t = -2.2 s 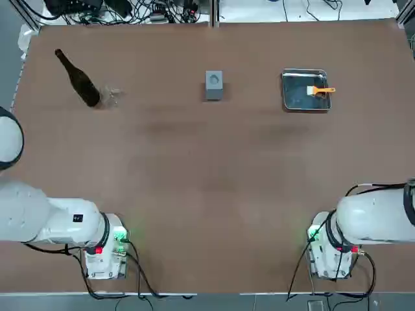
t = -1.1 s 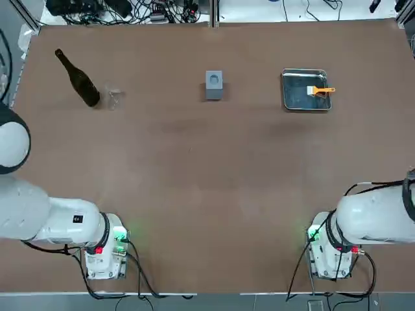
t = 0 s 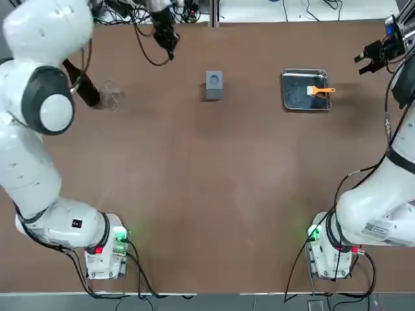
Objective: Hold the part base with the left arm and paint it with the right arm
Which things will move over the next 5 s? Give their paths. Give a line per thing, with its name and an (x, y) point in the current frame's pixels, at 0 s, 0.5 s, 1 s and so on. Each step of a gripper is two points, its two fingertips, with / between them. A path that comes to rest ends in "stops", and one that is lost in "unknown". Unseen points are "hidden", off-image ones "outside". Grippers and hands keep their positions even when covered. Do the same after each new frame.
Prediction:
orange-handled paintbrush: (320, 91) (320, 91) (320, 91) (320, 91) (320, 91) (320, 91) (320, 91) (319, 90) (321, 86) (326, 75) (326, 62)
left gripper: (171, 60)/(176, 44) (180, 67)/(185, 53) (190, 75)/(194, 62) (195, 81)/(199, 68) (198, 85)/(201, 71) (199, 86)/(203, 72) (203, 87)/(206, 74) (204, 88)/(207, 75) (204, 82)/(207, 72) stops
right gripper: (355, 60)/(360, 72) (347, 68)/(350, 80) (339, 76)/(340, 88) (335, 80)/(335, 91) (332, 82)/(333, 90) (330, 84)/(331, 91) (330, 85)/(331, 91) (329, 87)/(330, 90) (332, 81)/(333, 84) (337, 67)/(339, 70) (333, 49)/(336, 51)

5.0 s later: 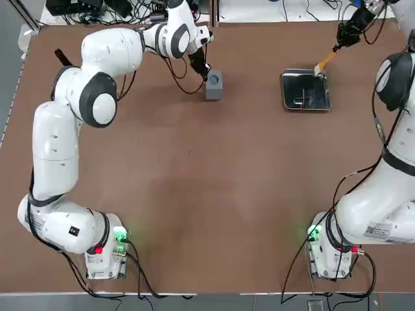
orange-handled paintbrush: (326, 62) (317, 76) (313, 82) (296, 82) (298, 81) (304, 81) (313, 77) (308, 65) (301, 55) (279, 54) (258, 51)
right gripper: (333, 49)/(336, 51) (322, 65)/(324, 66) (315, 69)/(318, 70) (299, 68)/(302, 69) (301, 68)/(304, 69) (307, 68)/(310, 69) (317, 66)/(319, 67) (314, 54)/(317, 55) (309, 44)/(311, 46) (289, 45)/(290, 48) (268, 44)/(270, 48)

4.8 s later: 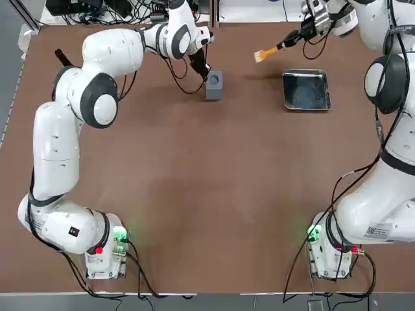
orange-handled paintbrush: (267, 53) (249, 55) (239, 67) (234, 76) (234, 88) (232, 94) (231, 95) (234, 85) (233, 65) (258, 53) (289, 55)
right gripper: (277, 45)/(278, 49) (259, 51)/(260, 54) (248, 63)/(249, 66) (243, 72)/(245, 75) (242, 83)/(243, 86) (242, 89)/(243, 93) (242, 90)/(243, 93) (243, 80)/(244, 84) (243, 62)/(244, 65) (267, 49)/(269, 52) (299, 48)/(301, 51)

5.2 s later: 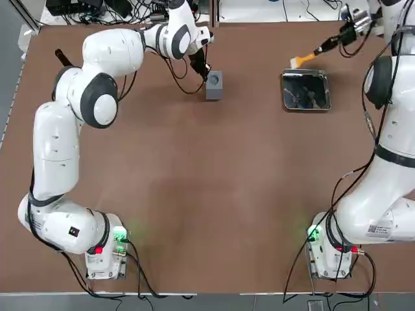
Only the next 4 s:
orange-handled paintbrush: (303, 59) (317, 82) (320, 85) (322, 89) stops
left gripper: (206, 81)/(208, 73) (206, 81)/(208, 73) (206, 81)/(208, 73) (206, 80)/(209, 72) (193, 68)/(198, 62) (160, 48)/(171, 49) (102, 21)/(115, 19) outside outside
right gripper: (314, 51)/(316, 54) (328, 75)/(330, 77) (331, 79)/(332, 81) (333, 83)/(334, 86) (335, 82)/(338, 88) (339, 78)/(343, 86) (355, 43)/(367, 45) (355, 15)/(375, 15) outside

